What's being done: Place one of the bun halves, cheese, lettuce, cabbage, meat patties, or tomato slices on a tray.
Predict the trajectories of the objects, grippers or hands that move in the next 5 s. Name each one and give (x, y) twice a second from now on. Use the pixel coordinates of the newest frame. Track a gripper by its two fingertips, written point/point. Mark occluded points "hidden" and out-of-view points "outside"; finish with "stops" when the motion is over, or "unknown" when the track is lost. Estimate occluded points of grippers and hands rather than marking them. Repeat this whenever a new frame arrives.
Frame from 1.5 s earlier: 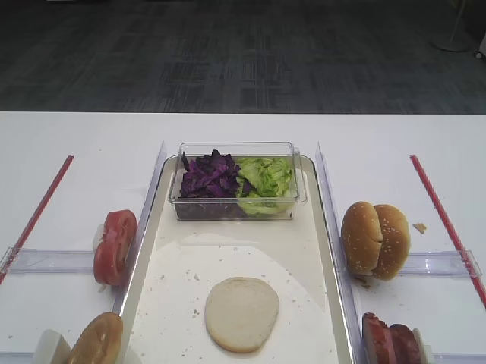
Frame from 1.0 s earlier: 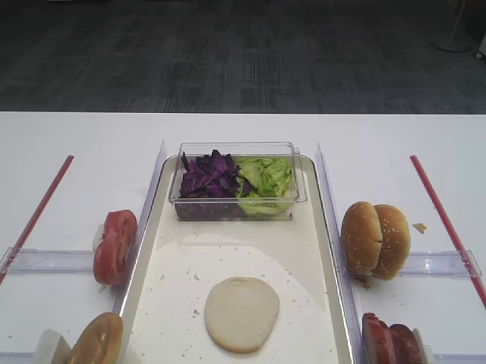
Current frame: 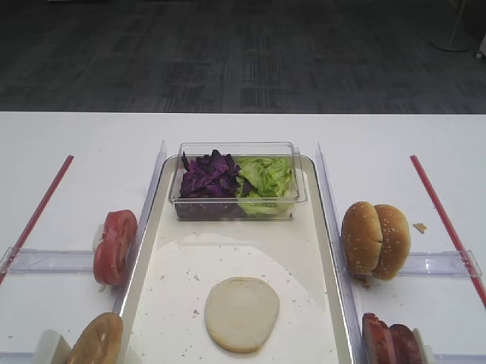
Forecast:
robot's right gripper: outside outside outside (470, 103)/outside (423, 116)/(470, 115) (412, 144)/(455, 144) (409, 143)/(452, 143) (406, 140)/(448, 140) (365, 142)/(404, 137) (309, 149)/(345, 139) (255, 155)/(288, 144)

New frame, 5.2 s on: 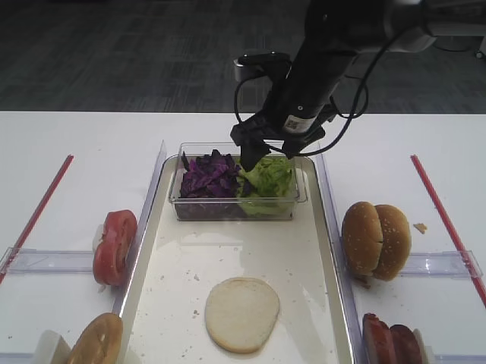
robot's right gripper: (249, 163)/(280, 154) (246, 173)/(276, 163) (245, 169)/(274, 158) (245, 176)/(273, 164) (246, 179)/(272, 168) (250, 180)/(273, 169) (254, 183)/(274, 173) (257, 186)/(272, 178) (265, 184)/(274, 179) (268, 183)/(274, 180) (269, 175)/(273, 173)

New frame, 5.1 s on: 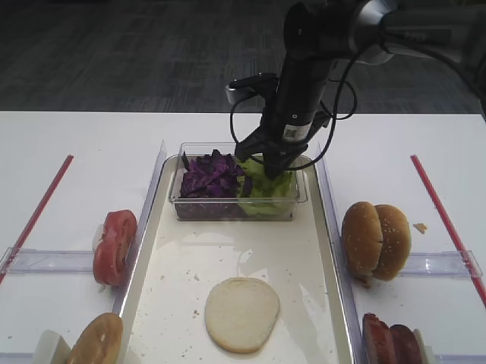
green lettuce leaf: (266, 177) (266, 175) (267, 177) (268, 163) (267, 151) (266, 145) (266, 141) (266, 138) (250, 146) (242, 161) (255, 186)
robot's right gripper: (269, 175)/(273, 173) (267, 169)/(270, 167) (270, 173)/(273, 171) (263, 147)/(266, 145) (259, 129)/(262, 127) (258, 127)/(262, 125) (257, 126)/(261, 125) (257, 121)/(260, 120) (239, 119)/(243, 117) (231, 143)/(235, 141) (245, 152)/(249, 150)

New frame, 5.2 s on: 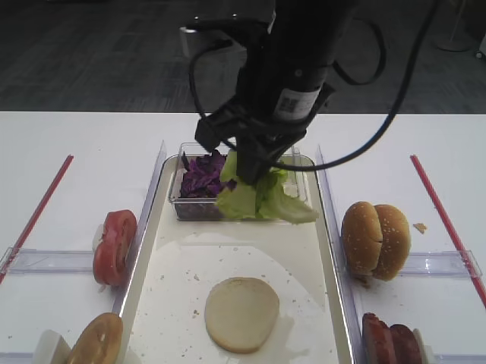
green lettuce leaf: (260, 196) (254, 239) (250, 273) (252, 280) (248, 276) (248, 268) (247, 269) (252, 290) (249, 307) (247, 317) (247, 315)
robot's right gripper: (241, 176)/(245, 174) (222, 249)/(226, 245) (223, 254)/(228, 250) (226, 265)/(231, 261) (223, 258)/(227, 255) (224, 251)/(228, 247) (225, 250)/(229, 246) (231, 276)/(235, 272) (223, 304)/(227, 300) (222, 311)/(226, 307) (223, 306)/(227, 302)

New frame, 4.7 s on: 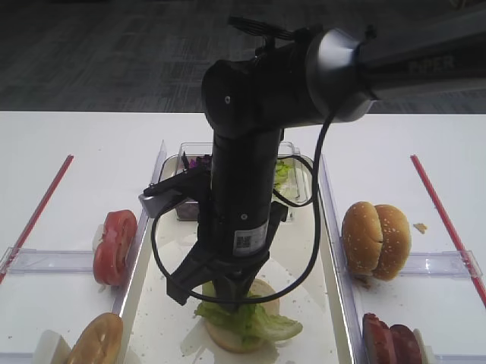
robot's right gripper: (223, 309)/(227, 306) (223, 303)/(228, 297) (221, 304)/(233, 293) (214, 310)/(238, 286) (209, 316)/(245, 278) (213, 318)/(249, 281) (199, 262)/(234, 227) (197, 260)/(235, 226) (207, 254)/(242, 219) (221, 245)/(253, 208) (257, 215)/(292, 188)

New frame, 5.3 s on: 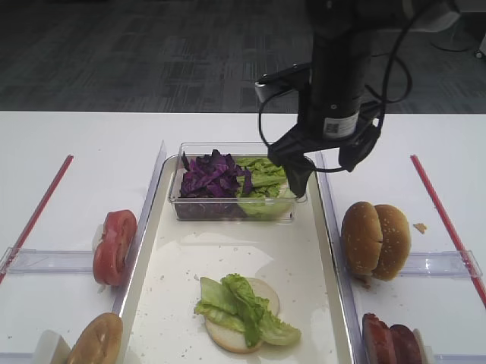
robot's right gripper: (297, 191)/(333, 171) (367, 166)/(408, 155) (421, 156)/(466, 151) (428, 156)/(474, 151) (437, 143)/(484, 137) (475, 124)/outside outside outside outside outside outside

